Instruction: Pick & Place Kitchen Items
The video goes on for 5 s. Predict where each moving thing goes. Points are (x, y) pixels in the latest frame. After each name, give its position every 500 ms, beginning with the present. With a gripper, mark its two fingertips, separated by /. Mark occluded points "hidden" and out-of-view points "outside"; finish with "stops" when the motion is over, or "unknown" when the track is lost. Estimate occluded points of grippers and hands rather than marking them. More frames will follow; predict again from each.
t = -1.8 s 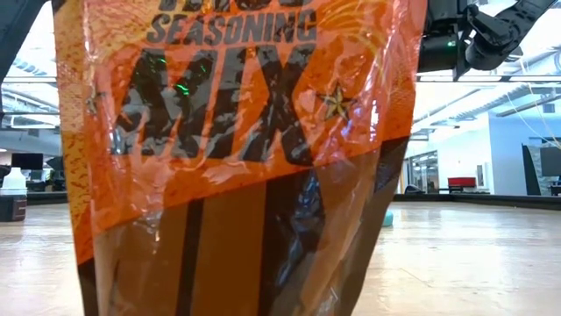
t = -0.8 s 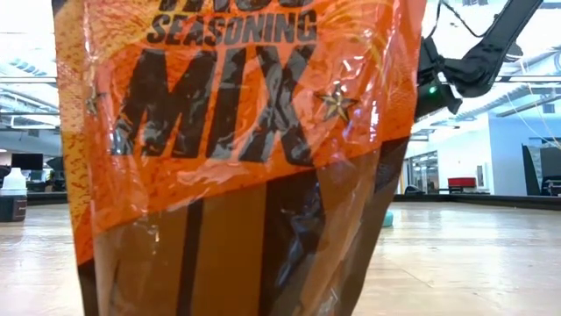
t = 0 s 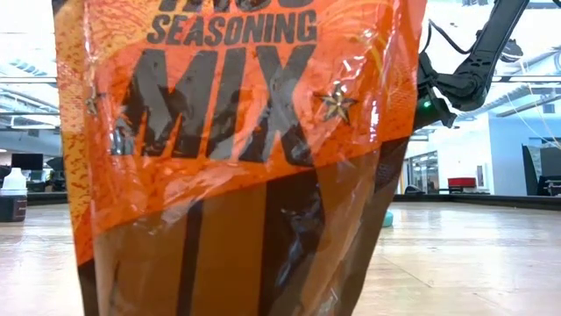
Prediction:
left gripper: outside outside outside (63, 130)/(95, 132) (40, 150)/(71, 153) (3, 188)/(33, 188) (6, 219)/(33, 206) (11, 217)/(34, 207) (15, 215)/(34, 208) outside outside
right gripper: (352, 156)/(363, 160) (352, 156)/(363, 160) (352, 156)/(363, 160) (352, 156)/(363, 160) (352, 156)/(363, 160) (352, 156)/(363, 160) (352, 156)/(363, 160) (352, 156)/(363, 160) (349, 149)/(360, 153) (342, 131)/(353, 137) (335, 113)/(345, 121)

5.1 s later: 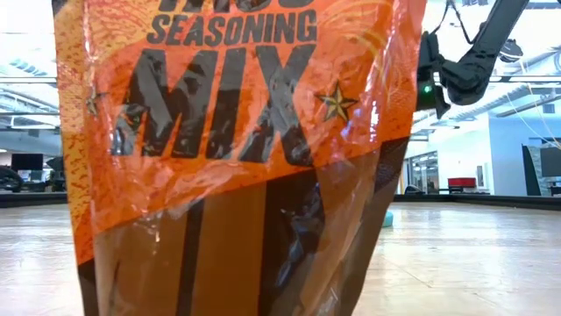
right gripper: (333, 110)/(344, 118) (302, 31)/(316, 42) (294, 11)/(307, 23) (291, 12)/(303, 24) (287, 14)/(299, 25) (285, 16)/(296, 26) stops

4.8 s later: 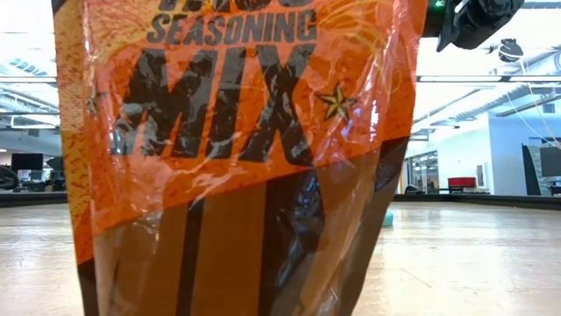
right gripper: (285, 19)/(293, 25) (285, 18)/(293, 24) (285, 19)/(293, 24) (285, 19)/(293, 25) (285, 19)/(293, 25) (285, 19)/(293, 25) (285, 19)/(293, 25) (287, 25)/(295, 30) (304, 69)/(312, 74) (326, 116)/(334, 121) (331, 122)/(338, 127)

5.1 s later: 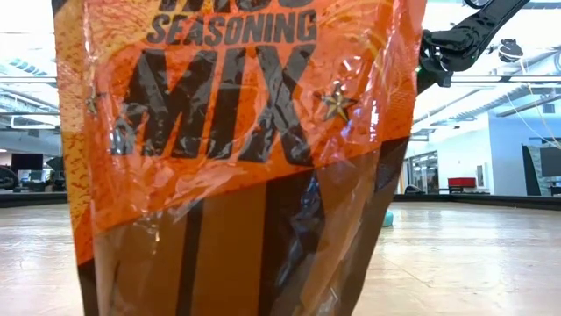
left gripper: outside outside outside (35, 134)/(60, 145) (15, 151)/(34, 155) outside outside outside outside (50, 130)/(63, 130) outside
right gripper: (331, 123)/(339, 128) (334, 126)/(342, 132) (339, 134)/(347, 140) (342, 139)/(350, 144) (341, 137)/(349, 142) (340, 136)/(348, 141) (340, 136)/(348, 141) (340, 136)/(348, 141) (340, 136)/(348, 141) (337, 131)/(345, 136) (330, 118)/(338, 124)

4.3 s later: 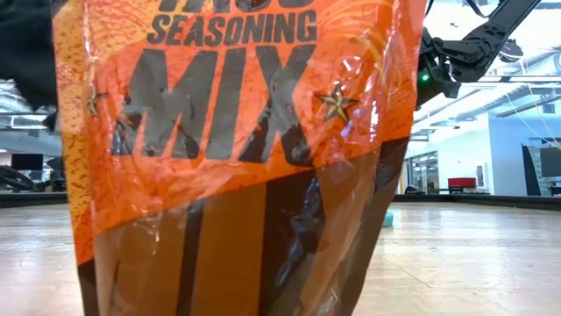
right gripper: (340, 136)/(348, 141) (333, 124)/(341, 129) (326, 111)/(334, 116) (318, 97)/(326, 102) (313, 81)/(321, 86) (311, 73)/(319, 78) (312, 71)/(320, 76) (313, 78)/(321, 83) (315, 85)/(323, 90) (323, 104)/(331, 109) (335, 130)/(343, 135)

